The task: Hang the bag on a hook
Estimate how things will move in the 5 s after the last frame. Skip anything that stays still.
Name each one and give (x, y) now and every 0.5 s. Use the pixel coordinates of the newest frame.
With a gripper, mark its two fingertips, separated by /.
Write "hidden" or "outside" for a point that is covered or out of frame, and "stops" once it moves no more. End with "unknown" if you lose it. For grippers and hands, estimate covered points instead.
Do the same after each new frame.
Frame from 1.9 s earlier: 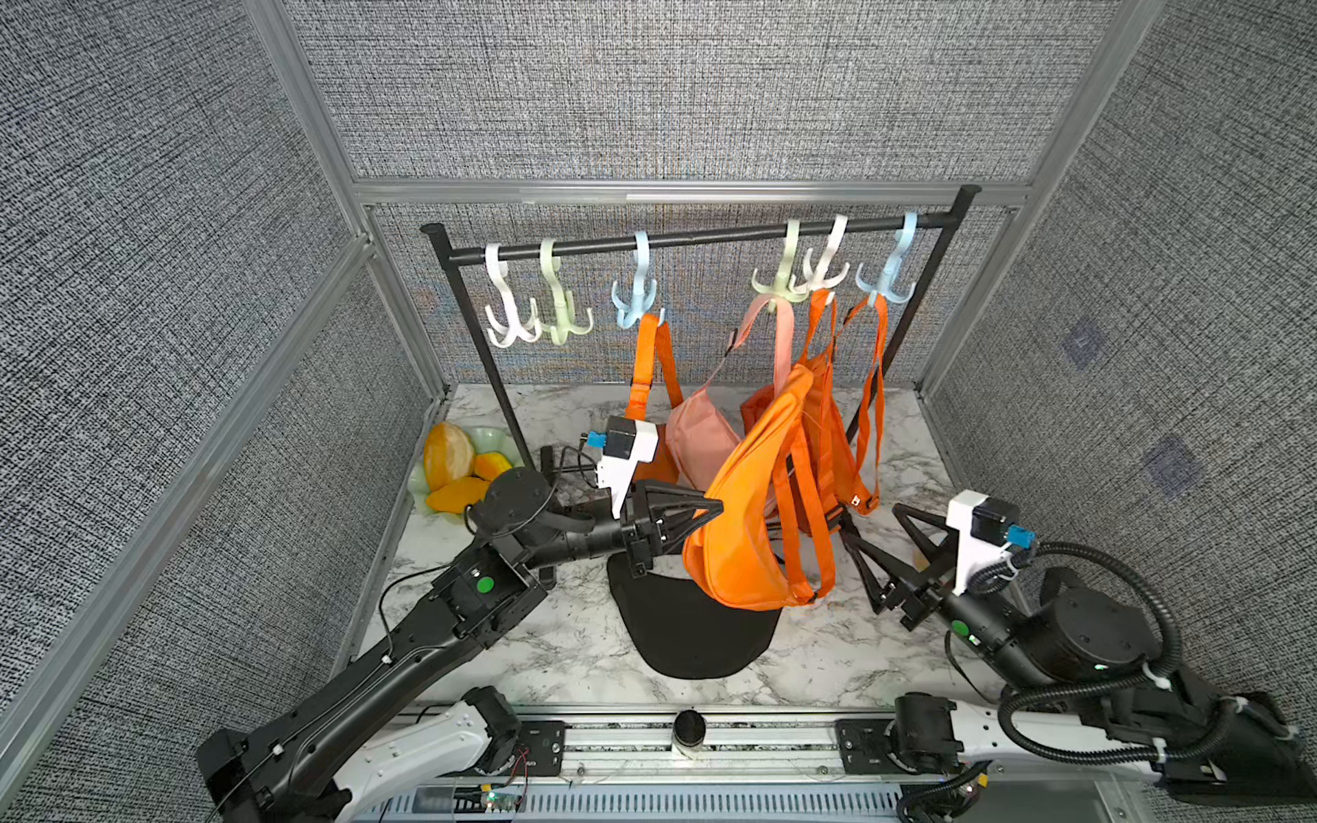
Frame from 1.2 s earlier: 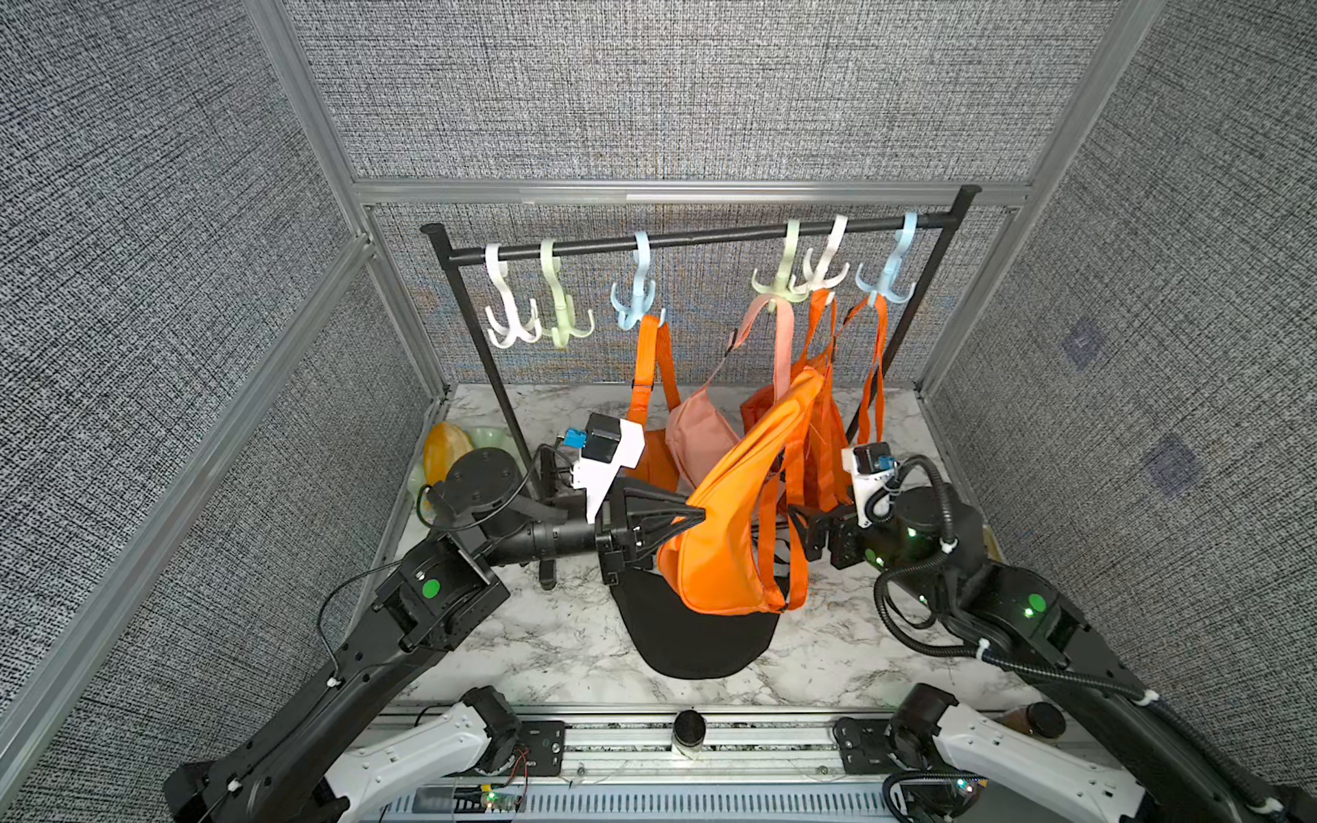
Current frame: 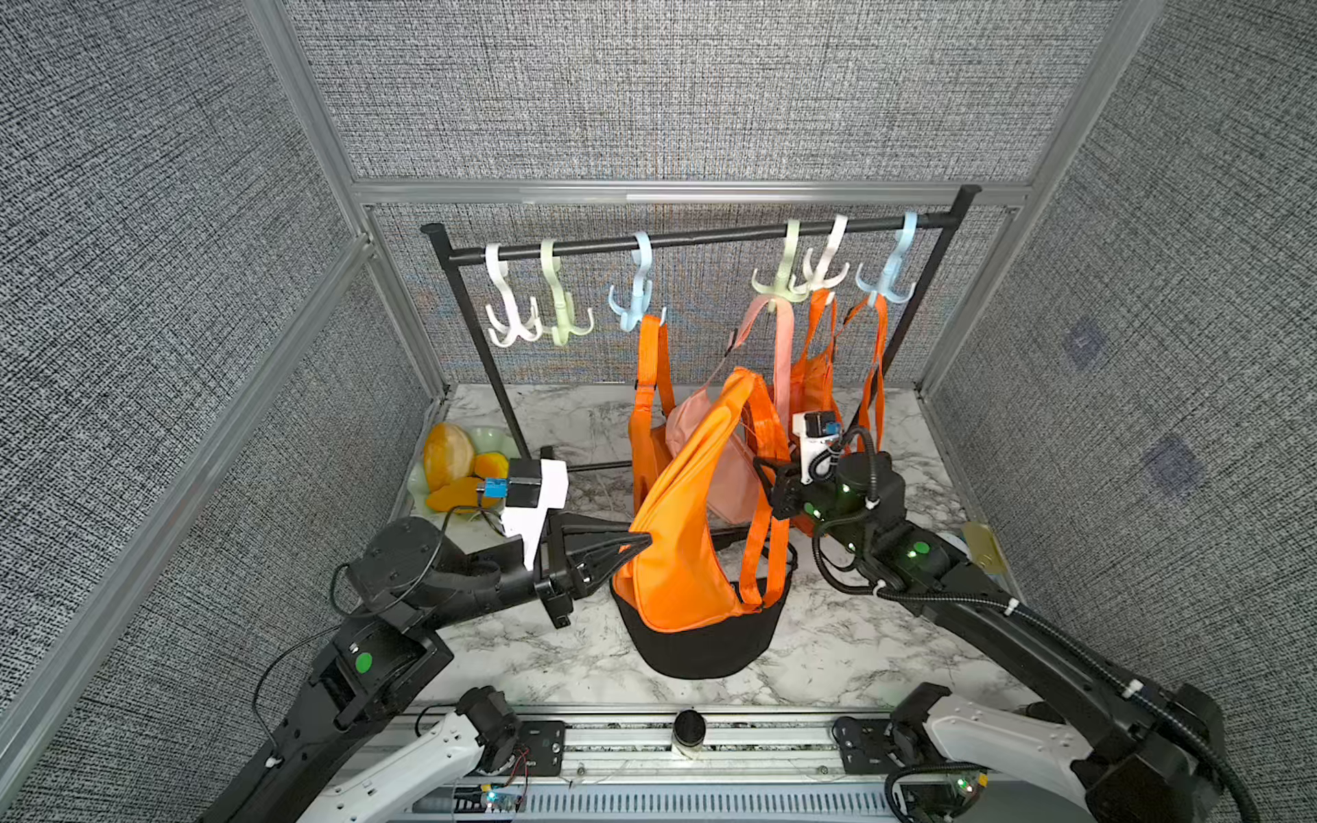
orange sling bag: (694, 529) (640, 501) (586, 473) (552, 466) (549, 466) (557, 460) (566, 474) (584, 495) (602, 516) (593, 481) (584, 427)
left gripper: (652, 537)/(652, 543) (593, 533)/(596, 538) (533, 529)/(539, 533) (507, 528)/(513, 533) (512, 528)/(519, 532) (528, 527)/(535, 531) (541, 530)/(547, 536) (556, 539)/(562, 545) (571, 552)/(578, 557) (551, 538)/(577, 547) (532, 529)/(568, 538)
right gripper: (755, 461)/(766, 461) (725, 418)/(735, 417) (696, 375)/(704, 373) (622, 334)/(630, 332) (591, 319)/(600, 315) (586, 308)/(594, 304) (581, 325)/(589, 321) (574, 337)/(584, 329) (578, 352)/(591, 345) (590, 375)/(611, 376) (599, 416)/(627, 417)

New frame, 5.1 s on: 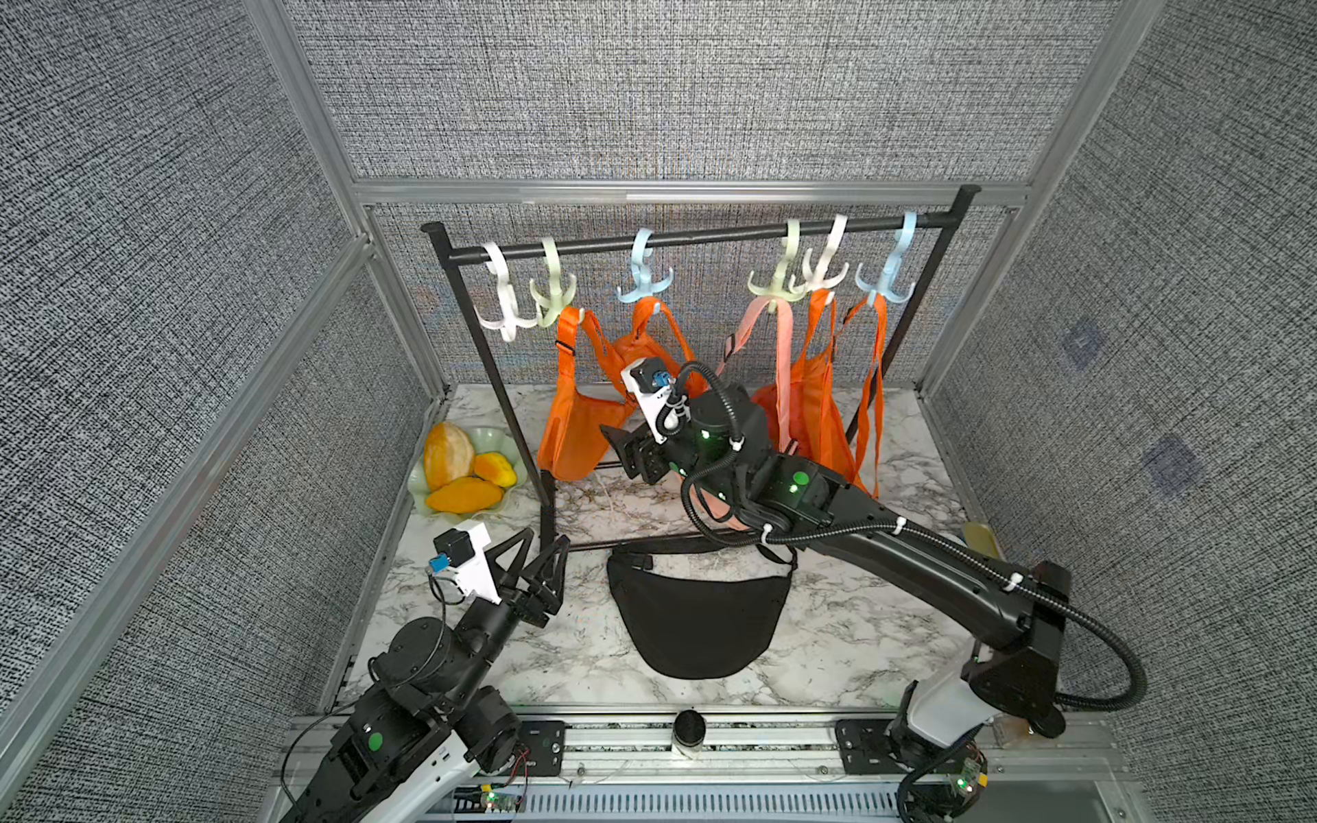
orange sling bag: (582, 416) (593, 431) (603, 446) (623, 454) (639, 454) (648, 453) (637, 459) (625, 464) (621, 452) stops
black sling bag: (700, 609) (700, 609) (700, 609) (700, 609) (700, 609) (700, 609) (700, 609) (699, 608) (697, 583) (696, 535) (703, 483)
pale green hook: (552, 290) (555, 294) (558, 297) (575, 298) (594, 298) (609, 296) stops
left gripper: (529, 529)/(566, 537) (542, 486)/(580, 492) (555, 443)/(593, 448) (592, 422)/(627, 424) (629, 424)/(658, 427) (654, 432)/(679, 438) (641, 445)/(665, 447) (626, 459)/(651, 456) (604, 478)/(640, 475) (609, 462)/(650, 486) (625, 450)/(669, 501)
right gripper: (601, 426)/(630, 426) (632, 448)/(661, 451) (663, 470)/(693, 476) (687, 484)/(718, 492) (689, 521)/(719, 522) (677, 576)/(706, 566) (646, 613)/(677, 624) (618, 649)/(650, 679) (633, 642)/(658, 669) (673, 579)/(688, 589) (718, 513)/(724, 507)

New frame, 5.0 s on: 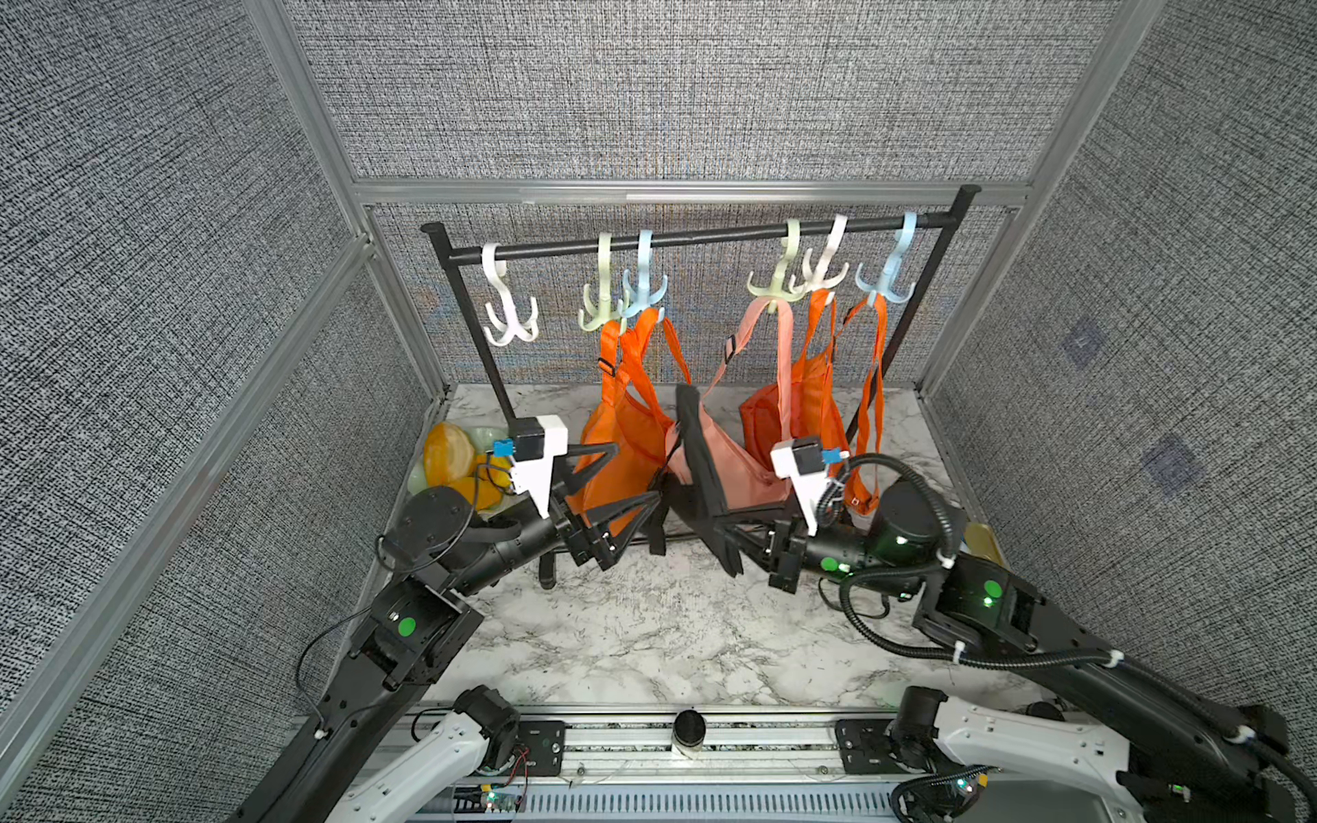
black sling bag: (696, 490) (773, 443) (787, 438) (782, 452) (759, 492) (737, 531) (729, 537) (721, 533) (712, 528) (708, 526) (701, 525)
left gripper: (613, 446)/(658, 496) (731, 489)/(769, 529) (763, 456)/(797, 487) (762, 454)/(785, 477) (723, 500)/(738, 517) (685, 546)/(691, 558) (675, 556)/(679, 565) (666, 554)/(670, 563) (656, 551)/(660, 560) stops
right gripper: (710, 521)/(716, 514) (777, 462)/(783, 455) (787, 446)/(793, 440) (792, 460)/(801, 449) (799, 484)/(823, 462) (807, 508)/(845, 475) (788, 526)/(832, 497) (764, 535)/(804, 506) (756, 537)/(796, 509) (756, 529)/(793, 507) (758, 498)/(777, 486)

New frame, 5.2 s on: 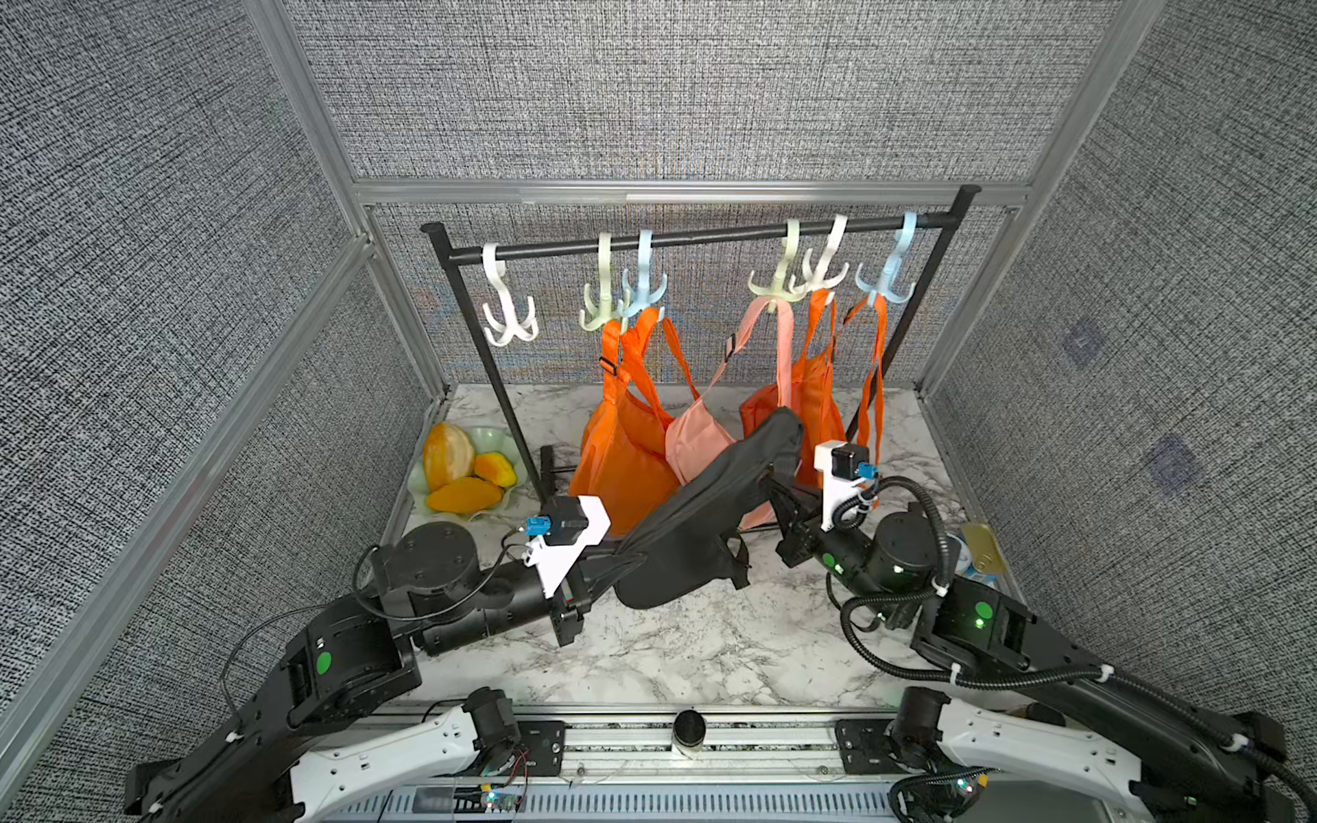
black sling bag: (696, 523) (586, 469) (558, 460) (529, 451) (501, 442) (480, 432) (475, 432) (475, 430) (471, 423) (467, 416) (459, 407)
pale green hook: (603, 292) (603, 292) (601, 291) (600, 289) (599, 288) (596, 286) (584, 286) (572, 288) stops
left gripper: (640, 549)/(644, 558) (525, 531)/(531, 537) (508, 523)/(515, 528) (491, 515)/(499, 519) (471, 507)/(480, 511) (447, 499)/(455, 503) (449, 493)/(457, 497) (449, 490)/(457, 494) (446, 483)/(454, 487) (443, 476)/(452, 480) (438, 469)/(447, 473)
right gripper: (761, 477)/(772, 473) (726, 407)/(735, 403) (671, 383)/(679, 378) (616, 359)/(623, 352) (569, 336)/(576, 328) (556, 323)/(564, 316) (546, 331)/(554, 325) (539, 339)/(547, 333) (534, 337)/(542, 331) (529, 334)/(537, 328) (525, 327)/(533, 321)

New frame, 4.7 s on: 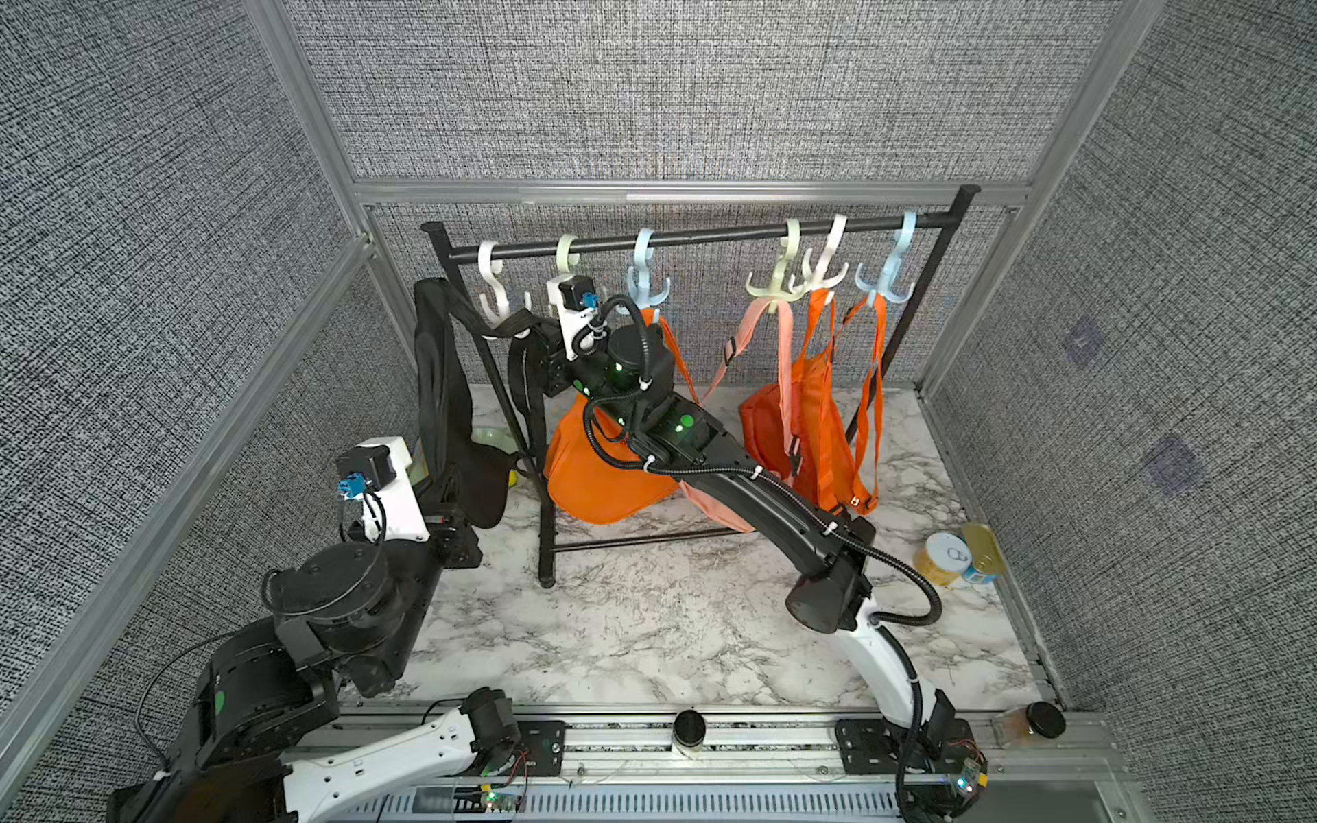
black sling bag: (465, 414) (464, 413) (479, 436) (486, 457) (484, 451) (484, 445) (495, 446) (491, 449) (490, 458) (501, 472) (541, 493)
left gripper: (442, 473)/(451, 477) (447, 471)/(455, 474) (465, 484)/(473, 486) (467, 502)/(475, 504) (463, 506)/(471, 509) (465, 503)/(473, 507) (477, 504)/(485, 508) (470, 507)/(478, 511) (467, 514)/(475, 518) (477, 524)/(487, 528) (508, 537)/(553, 549)
right gripper: (527, 333)/(535, 327) (525, 332)/(533, 326) (527, 349)/(535, 343) (534, 358)/(542, 352) (539, 347)/(547, 341) (546, 317)/(555, 311) (537, 311)/(546, 305) (527, 327)/(535, 321) (523, 348)/(531, 342) (524, 368)/(533, 362) (551, 398)/(576, 405)

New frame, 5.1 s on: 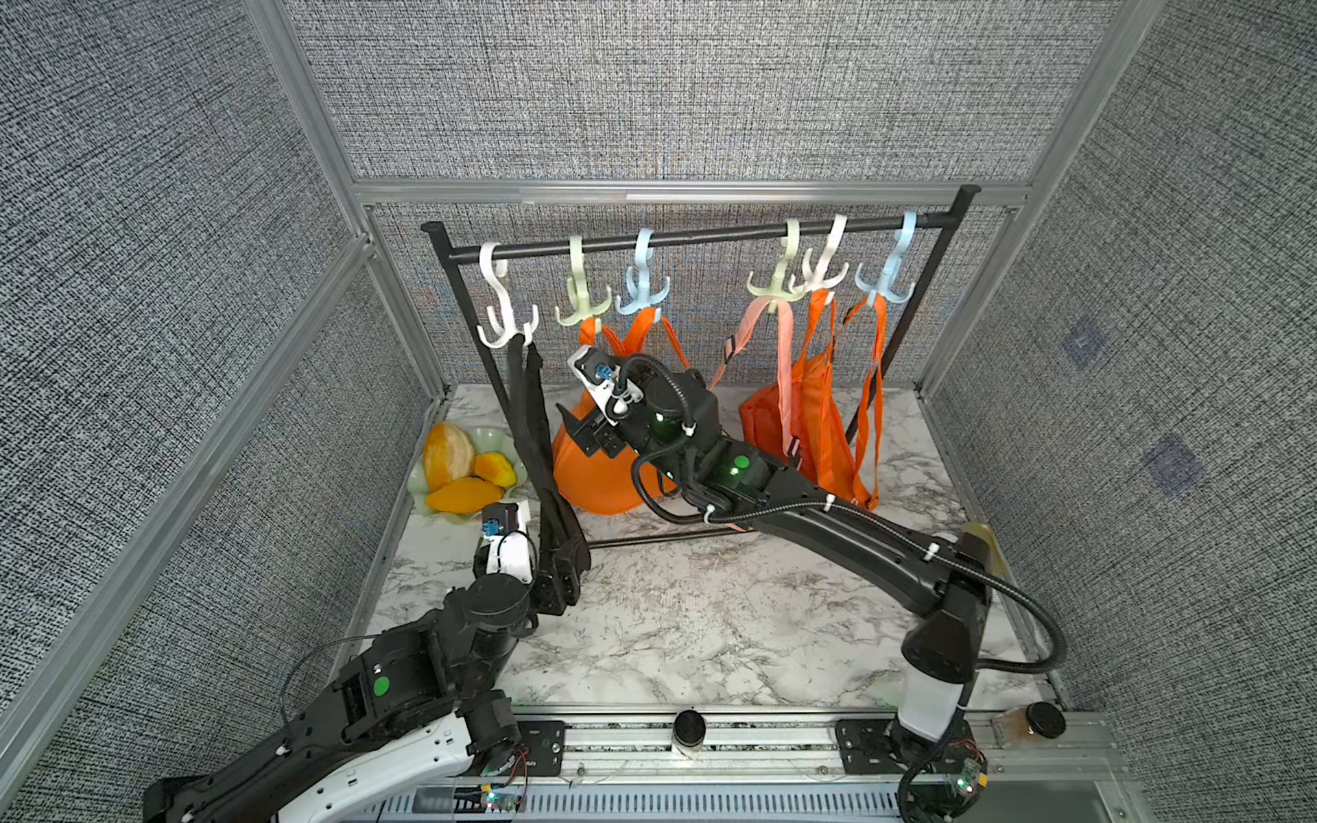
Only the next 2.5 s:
black sling bag: (549, 498) (552, 430) (537, 455) (531, 457) (539, 440) (539, 440)
left gripper: (514, 539)/(568, 553) (514, 529)/(593, 527) (473, 547)/(549, 543) (447, 543)/(521, 535) (453, 506)/(525, 510) (459, 506)/(529, 510)
right gripper: (558, 405)/(586, 416) (652, 488)/(685, 494) (821, 511)/(885, 528) (846, 514)/(924, 537) (852, 500)/(930, 500) (848, 502)/(926, 502)

